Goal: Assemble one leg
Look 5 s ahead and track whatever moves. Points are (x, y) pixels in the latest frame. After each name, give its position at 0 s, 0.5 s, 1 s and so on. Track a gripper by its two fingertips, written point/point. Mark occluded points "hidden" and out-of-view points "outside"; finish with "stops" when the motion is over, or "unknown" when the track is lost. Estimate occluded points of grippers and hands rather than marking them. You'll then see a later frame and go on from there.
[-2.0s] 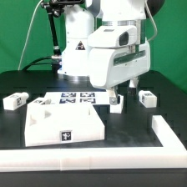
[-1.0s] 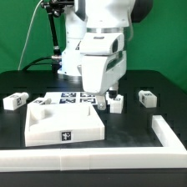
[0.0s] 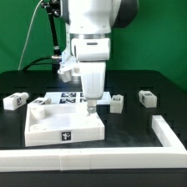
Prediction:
white square tabletop: (63, 122) (63, 122) (63, 122) (63, 122) (63, 122) (64, 123) (69, 123) (92, 126) (111, 131) (120, 134) (121, 135)
gripper: (90, 111)/(88, 102) (77, 111)/(72, 101) (71, 113)/(66, 103) (68, 116)/(64, 106) (68, 116)/(65, 108) (66, 112)/(66, 111) (71, 113)/(70, 112) (95, 115)/(94, 114) (112, 120)/(112, 119) (121, 123)/(121, 122) (122, 123)/(121, 121)

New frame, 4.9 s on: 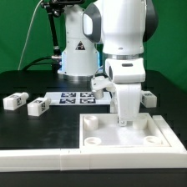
gripper: (121, 123)/(121, 122) (123, 127)/(119, 117) (123, 128)/(119, 116) (129, 107)/(129, 98) (128, 106)/(133, 97) (131, 102)/(149, 97) (135, 100)/(158, 97) (136, 95)/(158, 94) (133, 91)/(155, 90) (135, 97)/(156, 96) (133, 99)/(154, 99)

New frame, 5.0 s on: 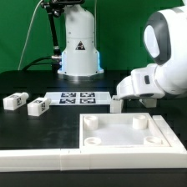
white table leg with markers: (148, 99) (143, 99) (143, 99) (146, 91) (149, 87) (151, 84) (152, 85) (149, 84) (147, 88) (147, 97) (149, 103)
gripper: (133, 99)/(154, 99) (137, 99)/(149, 99) (138, 99)/(147, 99) (140, 88)/(150, 87) (144, 93)/(154, 92) (144, 81)/(154, 80) (147, 84)/(158, 82) (141, 80)/(151, 79) (136, 80)/(147, 78) (141, 97)/(152, 95) (141, 100)/(153, 98)

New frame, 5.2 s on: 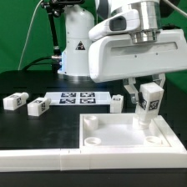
white table leg with markers: (149, 105) (152, 110) (155, 116) (158, 122) (159, 122) stops
gripper: (140, 102)/(153, 100) (145, 111)/(158, 108) (149, 116)/(162, 114) (149, 120)/(162, 117) (147, 120)/(164, 117) (141, 121)/(170, 116) (144, 106)/(173, 102) (149, 103)/(177, 97) (147, 108)/(175, 99) (143, 111)/(172, 103) (141, 118)/(171, 110)

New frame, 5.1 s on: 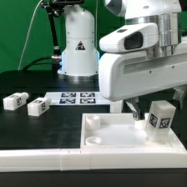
white table leg with markers: (160, 122) (157, 122) (155, 122) (153, 122) (152, 122) (154, 122) (156, 122) (158, 122) stops
gripper: (142, 118)/(172, 110) (151, 116)/(164, 113) (149, 115)/(165, 113) (145, 114)/(161, 114) (145, 113)/(157, 115) (151, 111)/(158, 115) (154, 110)/(160, 116) (144, 110)/(168, 117) (140, 113)/(175, 116) (139, 115)/(174, 113) (139, 115)/(174, 114)

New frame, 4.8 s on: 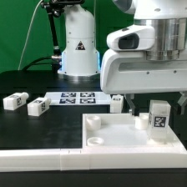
gripper: (139, 115)/(174, 114) (139, 115)/(174, 114) (144, 115)/(169, 114) (149, 115)/(164, 114) (150, 114)/(166, 115) (154, 112)/(165, 117) (154, 113)/(165, 119) (147, 111)/(175, 119) (138, 114)/(175, 116) (140, 116)/(171, 115) (148, 116)/(164, 115)

